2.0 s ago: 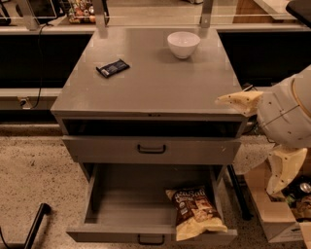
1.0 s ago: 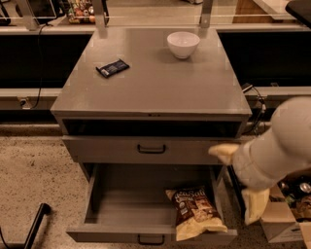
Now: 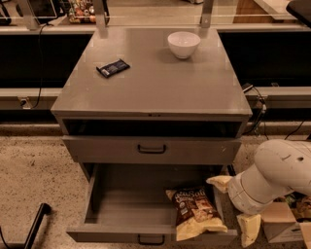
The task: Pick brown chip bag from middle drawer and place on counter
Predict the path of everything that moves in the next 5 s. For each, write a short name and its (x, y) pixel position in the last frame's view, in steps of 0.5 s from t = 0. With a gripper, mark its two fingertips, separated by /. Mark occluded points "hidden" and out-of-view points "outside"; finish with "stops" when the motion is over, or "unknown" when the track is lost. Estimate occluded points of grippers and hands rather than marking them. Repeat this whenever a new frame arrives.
brown chip bag: (196, 213) (196, 213) (196, 213) (196, 213) (195, 211) (196, 212) (199, 216) (203, 200) (210, 181) (223, 151) (232, 114)
robot gripper with yellow fingers: (207, 181)/(244, 246) (196, 186)/(228, 246) (190, 193)/(212, 241) (189, 201)/(202, 233) (193, 206)/(200, 224) (197, 208)/(200, 216) (201, 203)/(204, 212) (209, 188)/(213, 197) (220, 168)/(225, 178) (229, 133)/(234, 144) (234, 88)/(240, 100)

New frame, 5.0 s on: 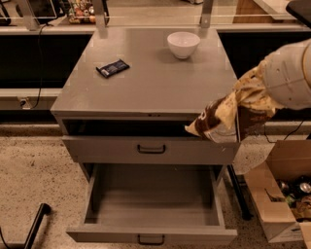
brown chip bag: (232, 114) (234, 82) (231, 56) (210, 51) (195, 57) (184, 68) (181, 72) (178, 74) (178, 74) (168, 73) (158, 73)
robot gripper with yellow fingers: (234, 88)/(240, 100) (234, 55)/(239, 68) (232, 23)/(237, 37) (210, 20)/(215, 34) (189, 15)/(201, 45) (169, 7)/(190, 63) (162, 5)/(187, 69) (163, 15)/(187, 78) (163, 15)/(186, 79) (158, 32)/(174, 78) (154, 50)/(163, 76)

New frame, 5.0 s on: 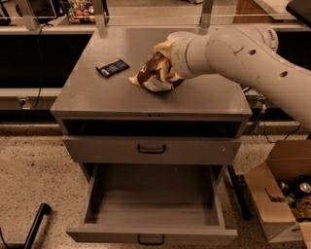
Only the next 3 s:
brown chip bag: (158, 73) (161, 75) (165, 77) (169, 78) (173, 80) stops
robot gripper with yellow fingers: (154, 50)/(163, 76) (151, 34)/(169, 85) (155, 27)/(175, 89) (165, 21)/(183, 89) (181, 12)/(192, 92) (185, 9)/(195, 90) (202, 1)/(207, 87)

